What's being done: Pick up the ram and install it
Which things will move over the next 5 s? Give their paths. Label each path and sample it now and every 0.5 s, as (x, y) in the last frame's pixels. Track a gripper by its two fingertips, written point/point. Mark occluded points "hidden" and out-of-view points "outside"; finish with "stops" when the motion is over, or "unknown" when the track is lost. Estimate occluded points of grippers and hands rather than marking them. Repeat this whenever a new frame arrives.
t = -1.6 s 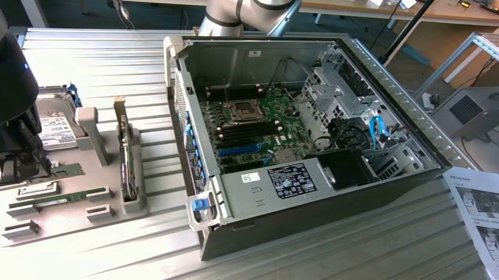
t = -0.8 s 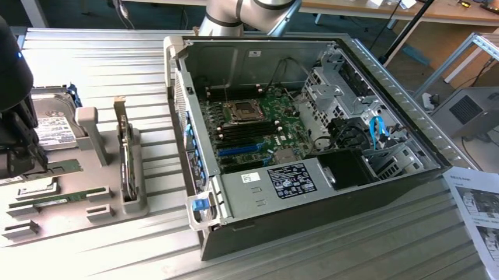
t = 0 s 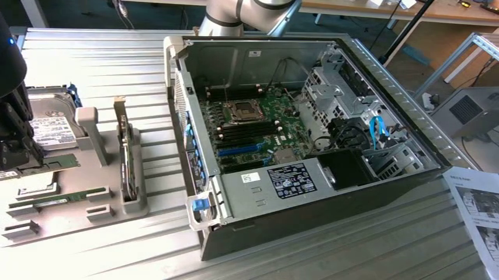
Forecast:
green RAM stick: (20, 170) (20, 169) (20, 169) (25, 166) (32, 163) (40, 160) (47, 158) (57, 155) (70, 152) (86, 148) (105, 145)
gripper: (36, 164)/(36, 165) (36, 163)/(36, 165) (37, 162)/(37, 164) (44, 158)/(44, 160) (52, 156)/(52, 157) (64, 152)/(64, 154) (75, 149)/(75, 150) (86, 146)/(86, 147) (99, 143)/(99, 144) (118, 139)/(119, 140) (137, 136)/(137, 137)

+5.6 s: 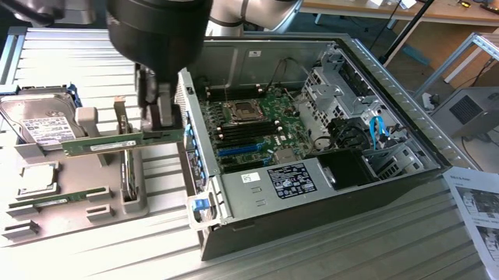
green RAM stick: (124, 142) (140, 140) (157, 137) (173, 135) (184, 133) (197, 131) (210, 130) (219, 128) (226, 127) (233, 126) (240, 125)
gripper: (154, 133)/(154, 134) (171, 130)/(171, 131) (185, 128)/(185, 129) (200, 126)/(200, 127) (212, 124)/(212, 125) (222, 123)/(223, 124) (233, 121)/(234, 123) (242, 120)/(243, 121) (250, 119)/(251, 120) (262, 117)/(263, 118) (266, 117)/(266, 118)

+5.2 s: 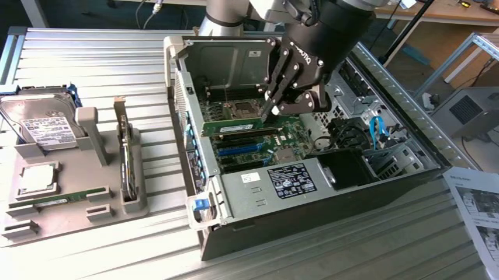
green RAM stick: (243, 124) (246, 126) (249, 126) (253, 126) (266, 125) (273, 124) (274, 122) (272, 117) (269, 111) (266, 105) (264, 100)
gripper: (267, 117)/(267, 118) (271, 117)/(271, 118) (272, 117)/(273, 118) (278, 116)/(279, 117) (290, 115)/(291, 116) (298, 114)/(298, 115) (298, 114)/(298, 115) (293, 108)/(294, 109) (290, 103)/(290, 104) (285, 96)/(286, 97) (282, 92)/(283, 93)

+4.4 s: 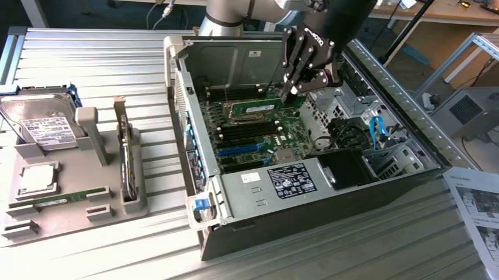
green RAM stick: (267, 106) (264, 101) (262, 96) (259, 91) (257, 86) (254, 81) (254, 80) (254, 79) (255, 80) stops
gripper: (286, 97)/(286, 98) (283, 92)/(283, 93) (280, 89)/(281, 89) (277, 83)/(277, 84) (274, 79)/(274, 79) (270, 73)/(271, 74) (270, 73)/(270, 73) (270, 73)/(271, 73) (272, 73)/(273, 73) stops

